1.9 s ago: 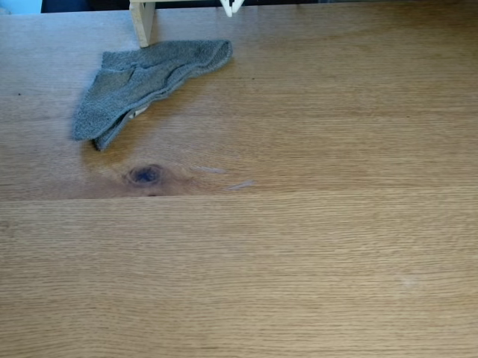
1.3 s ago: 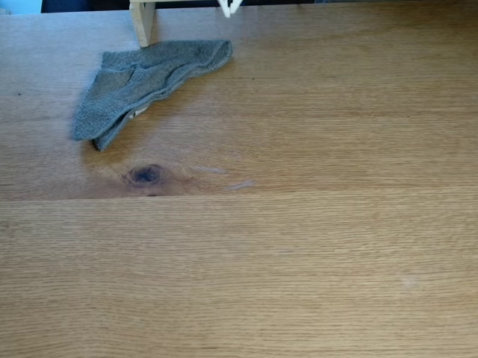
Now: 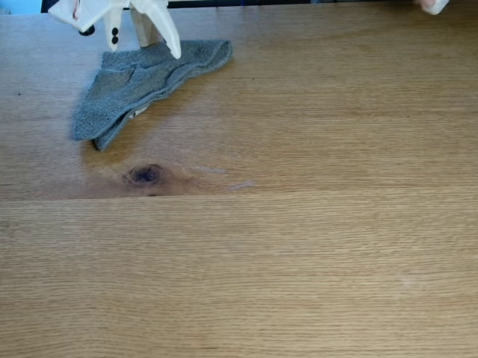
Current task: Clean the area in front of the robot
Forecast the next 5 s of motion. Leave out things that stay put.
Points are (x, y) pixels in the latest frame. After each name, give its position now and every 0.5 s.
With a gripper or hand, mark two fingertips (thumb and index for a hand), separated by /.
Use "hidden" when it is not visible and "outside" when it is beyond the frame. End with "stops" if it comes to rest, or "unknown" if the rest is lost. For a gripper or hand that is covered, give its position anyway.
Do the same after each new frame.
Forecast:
grey cloth: (140, 84) (140, 85) (140, 80) (154, 70) (271, 43) (327, 88) (309, 154) (219, 188) (177, 163) (285, 161) (305, 186)
white robot gripper: (114, 51)/(178, 58) (122, 73)/(170, 80) (130, 78)/(154, 80) (147, 52)/(165, 55) (253, 15)/(271, 12) (310, 62)/(328, 54) (297, 138)/(315, 129) (209, 174)/(229, 173) (162, 159)/(180, 161) (272, 143)/(290, 137) (296, 166)/(314, 158)
human hand: (429, 4)/(422, 4) (420, 25)/(409, 31) (439, 19)/(428, 27) outside outside outside outside (465, 122)/(477, 132) outside outside (477, 112)/(477, 131)

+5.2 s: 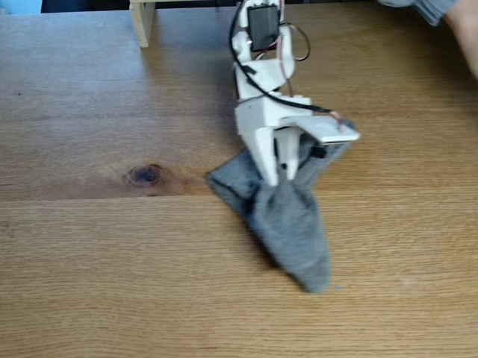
grey cloth: (281, 201) (162, 183) (250, 177) (305, 176) (225, 191) (169, 185) (94, 97) (75, 62) (88, 72) (102, 82) (108, 87)
white robot gripper: (273, 185)/(291, 179) (149, 171)/(169, 172) (240, 157)/(259, 154) (297, 151)/(315, 145) (217, 175)/(235, 174) (157, 173)/(177, 175) (85, 75)/(105, 78) (54, 42)/(72, 47) (115, 30)/(128, 32) (176, 19)/(184, 17) (211, 15)/(217, 11)
human hand: (477, 112)/(477, 131) (472, 46)/(477, 67) outside outside (463, 110)/(477, 122) (469, 67)/(477, 81) outside outside outside outside outside

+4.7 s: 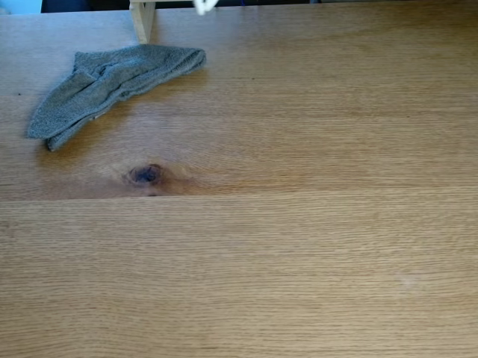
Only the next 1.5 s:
white robot gripper: (201, 14)/(207, 10) (218, 15)/(224, 11) (235, 17)/(240, 12) (252, 18)/(257, 13)

